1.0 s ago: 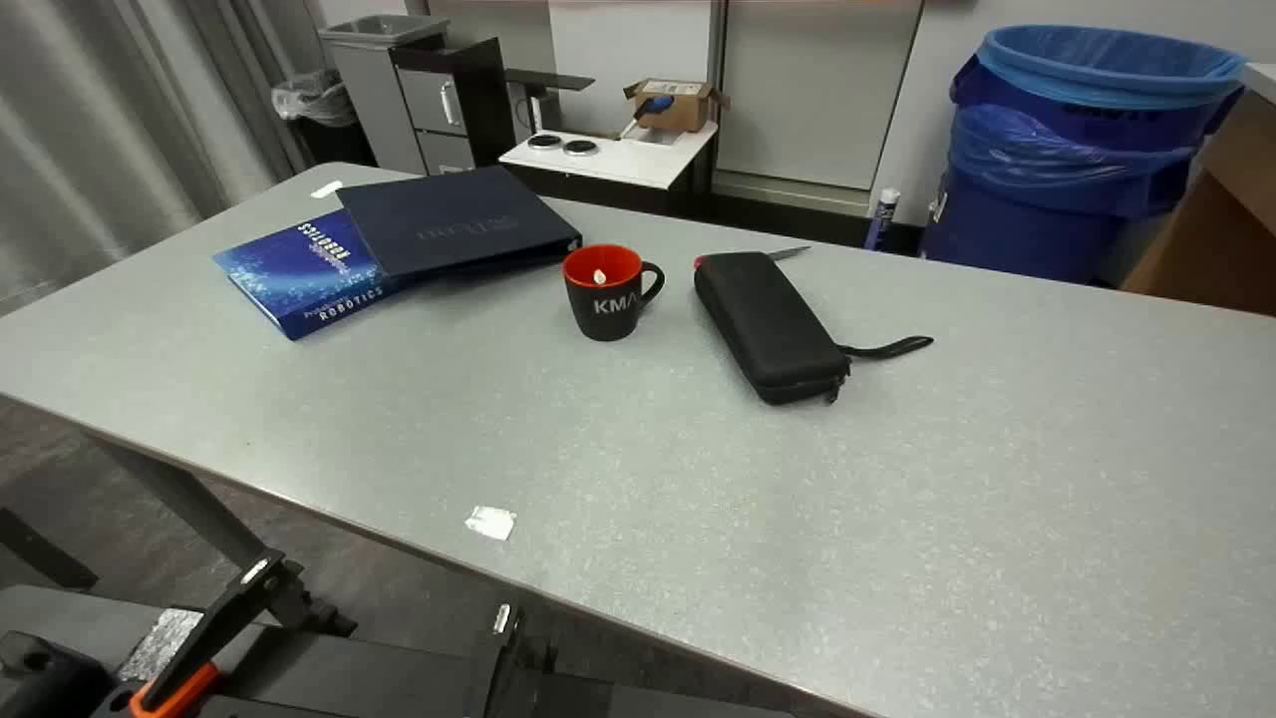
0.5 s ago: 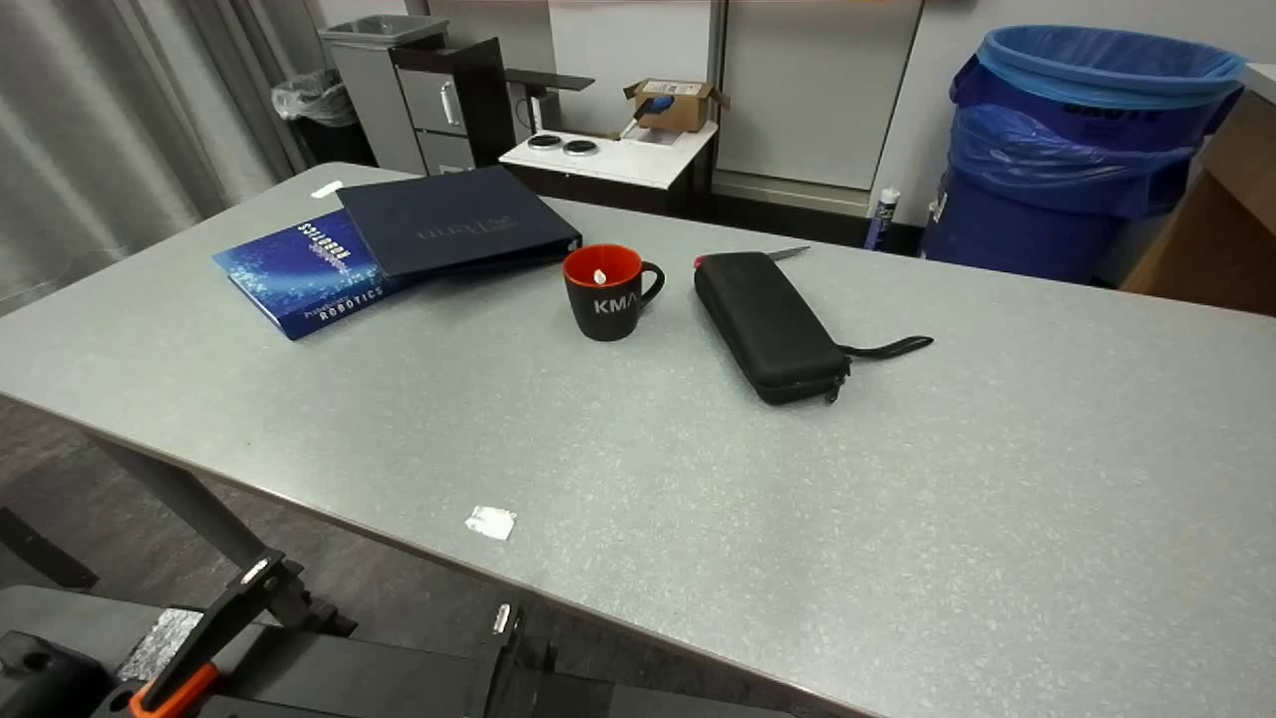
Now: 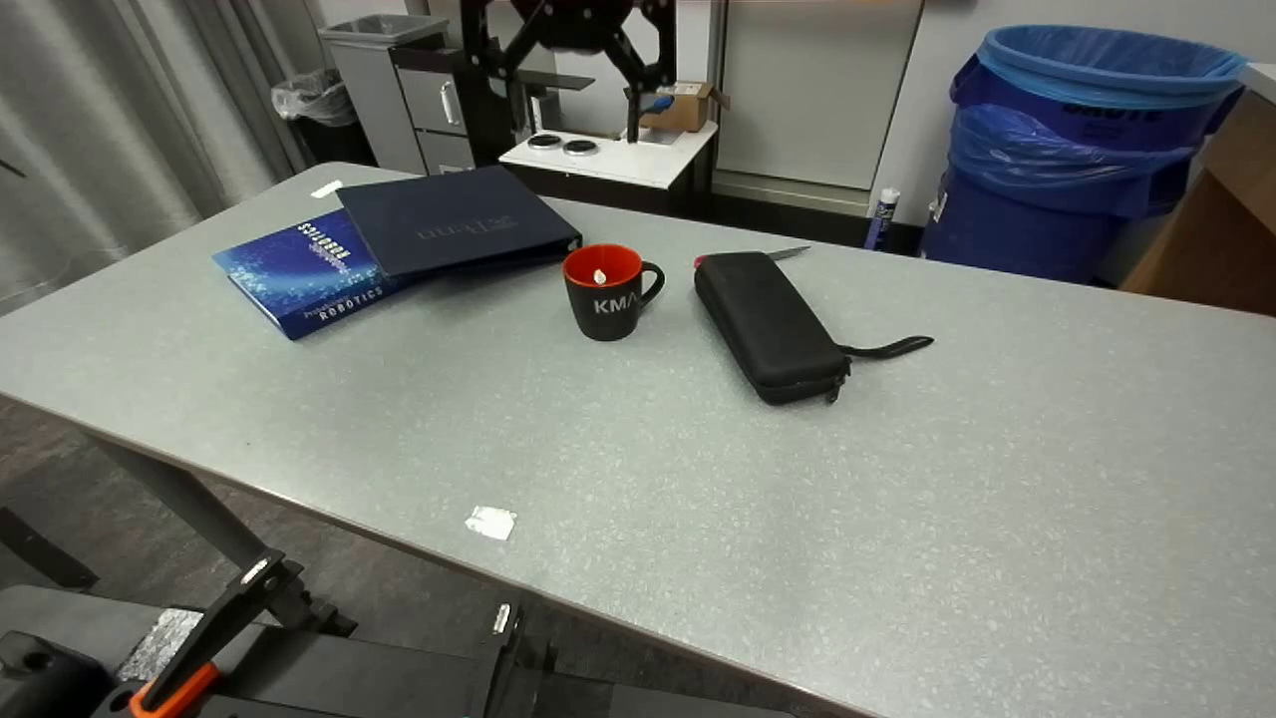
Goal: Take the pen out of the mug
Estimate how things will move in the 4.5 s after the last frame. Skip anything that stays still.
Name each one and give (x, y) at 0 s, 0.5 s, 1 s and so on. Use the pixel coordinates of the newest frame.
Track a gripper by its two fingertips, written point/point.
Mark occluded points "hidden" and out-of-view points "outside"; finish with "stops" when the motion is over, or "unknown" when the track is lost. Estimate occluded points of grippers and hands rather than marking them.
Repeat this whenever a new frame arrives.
gray pen with white tip: (600, 285) (600, 285) (600, 285) (600, 285) (600, 285) (599, 279) (572, 252) (526, 244) (517, 299) (510, 343)
black robot gripper: (510, 132)/(632, 142) (516, 170)/(627, 180) (523, 210)/(624, 219) (546, 258)/(637, 261) (571, 276)/(622, 277) (591, 276)/(609, 276) (564, 257)/(581, 254) (515, 249)/(537, 243) (499, 289)/(525, 283) (486, 321)/(516, 315)

